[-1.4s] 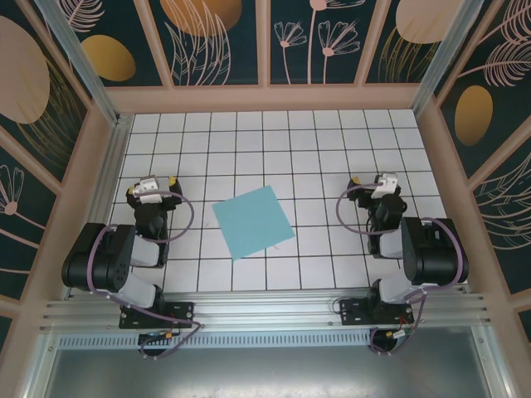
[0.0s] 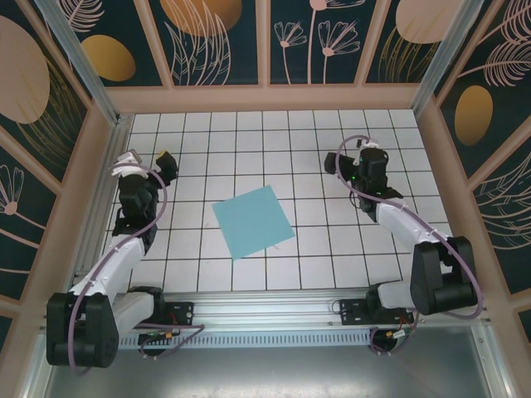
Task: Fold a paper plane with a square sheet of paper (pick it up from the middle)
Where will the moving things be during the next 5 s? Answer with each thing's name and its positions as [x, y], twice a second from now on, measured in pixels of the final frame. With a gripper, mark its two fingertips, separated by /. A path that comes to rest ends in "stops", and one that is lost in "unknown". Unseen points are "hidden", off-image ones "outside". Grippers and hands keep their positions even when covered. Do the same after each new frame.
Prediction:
light blue square paper sheet: [253, 222] [253, 222] [253, 222] [253, 221] [253, 219] [255, 216] [259, 212] [259, 212] [260, 211] stops
robot's left gripper: [136, 167]/[163, 154] [203, 209]/[217, 198] [220, 226]/[228, 221] [223, 227]/[227, 223] [226, 222]/[230, 220] [232, 217]/[236, 216] [240, 211]/[242, 211] [240, 209]/[243, 208] [230, 202]/[237, 199] [214, 195]/[236, 184] [229, 212]/[242, 204]
robot's right gripper: [333, 156]/[359, 163] [266, 204]/[285, 204] [262, 212]/[278, 212] [253, 215]/[273, 214] [242, 219]/[264, 217] [241, 218]/[262, 220] [246, 216]/[263, 219] [257, 220]/[266, 222] [260, 218]/[265, 219] [255, 207]/[258, 209] [267, 216]/[271, 218]

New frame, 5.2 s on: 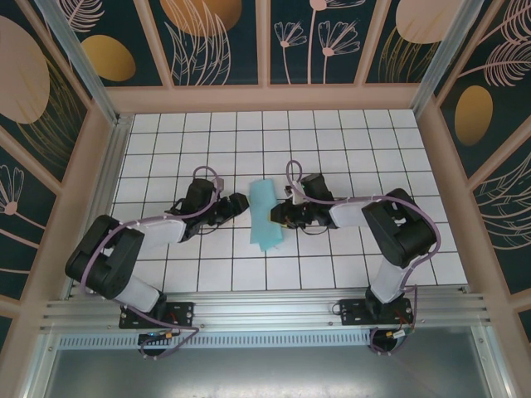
light blue square paper sheet: [265, 214] [266, 215] [267, 216] [268, 217] [270, 219] [272, 221] [277, 221] stops
robot's left gripper: [235, 212]/[248, 204] [247, 210]/[259, 201] [251, 209]/[262, 201] [255, 207]/[260, 203] [256, 207]/[257, 207] [259, 212]/[259, 212] [267, 212]/[267, 212] [268, 213]/[268, 212] [266, 215]/[267, 215] [258, 217]/[263, 214] [254, 214]/[260, 211]
robot's right gripper: [268, 219]/[272, 221] [271, 221]/[274, 224] [269, 221]/[272, 224] [271, 221]/[274, 224] [271, 220]/[277, 225] [278, 213]/[292, 217] [282, 215]/[297, 218] [282, 219]/[294, 220] [282, 222]/[293, 222] stops

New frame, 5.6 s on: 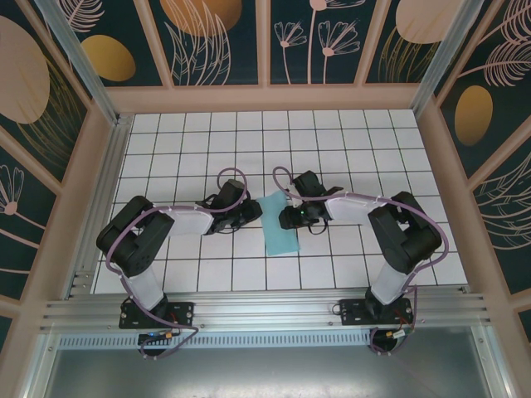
robot's right gripper: [282, 224]/[292, 222] [282, 224]/[292, 222] [282, 225]/[292, 222] [282, 225]/[292, 222] [282, 225]/[292, 222] [280, 204]/[293, 203] [275, 215]/[280, 215] [279, 219]/[284, 219] [282, 221]/[287, 222] [286, 222]/[291, 223] [284, 210]/[288, 211]

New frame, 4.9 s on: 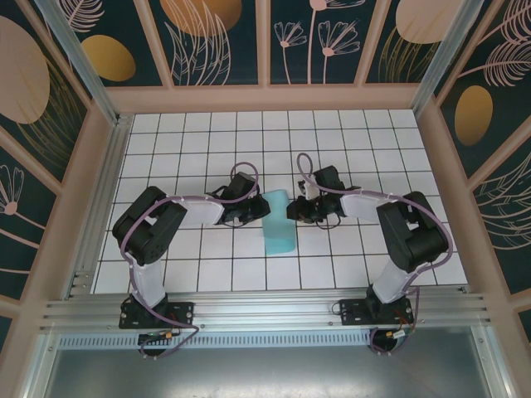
robot's left gripper: [264, 213]/[267, 211] [264, 212]/[267, 211] [264, 212]/[267, 211] [264, 213]/[267, 211] [264, 213]/[267, 212] [265, 212]/[267, 211] [265, 212]/[267, 211] [265, 212]/[267, 211] [265, 212]/[267, 211] [265, 211]/[269, 209] [285, 200]/[289, 198]
robot's right gripper: [286, 217]/[290, 218] [281, 210]/[285, 211] [288, 201]/[292, 203] [280, 198]/[284, 200] [294, 192]/[298, 194] [285, 225]/[289, 226] [287, 232]/[291, 234] [288, 235]/[292, 237] [293, 244]/[297, 246] [296, 248]/[299, 249] [298, 248]/[300, 249]

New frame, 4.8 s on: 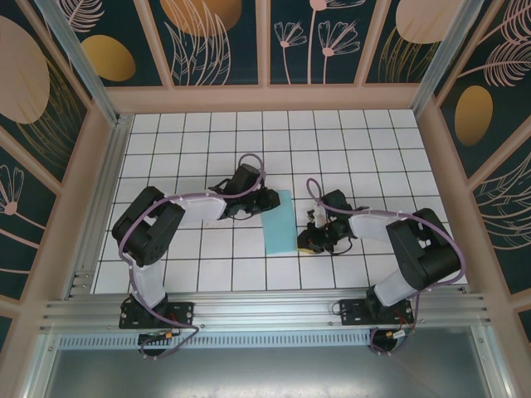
robot's left gripper: [272, 205]/[278, 203] [288, 205]/[292, 204] [290, 199]/[293, 198] [289, 198]/[291, 198] [289, 198]/[291, 198] [289, 198]/[290, 197] [289, 198]/[290, 197] [289, 198]/[290, 197] [289, 198]/[290, 197] [287, 196]/[294, 194] [255, 191]/[267, 187]
robot's right gripper: [297, 248]/[299, 249] [298, 248]/[300, 249] [298, 248]/[300, 249] [291, 219]/[293, 220] [289, 212]/[290, 213] [291, 221]/[292, 222] [298, 243]/[298, 244] [293, 224]/[294, 224] [293, 229]/[293, 229] [300, 244]/[301, 244] [285, 220]/[286, 220]

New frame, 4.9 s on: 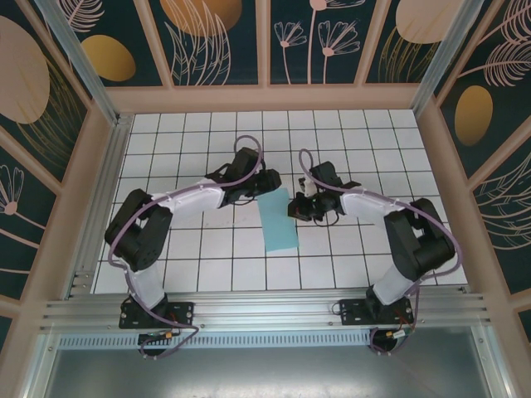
robot's left gripper: [266, 185]/[277, 181] [244, 218]/[256, 212] [249, 223]/[261, 216] [254, 235]/[265, 227] [257, 241]/[268, 233] [259, 241]/[272, 233] [255, 242]/[269, 235] [257, 242]/[272, 236] [260, 244]/[272, 239] [265, 241]/[275, 237] [268, 237]/[276, 233]
robot's right gripper: [288, 215]/[289, 215] [286, 224]/[289, 225] stops

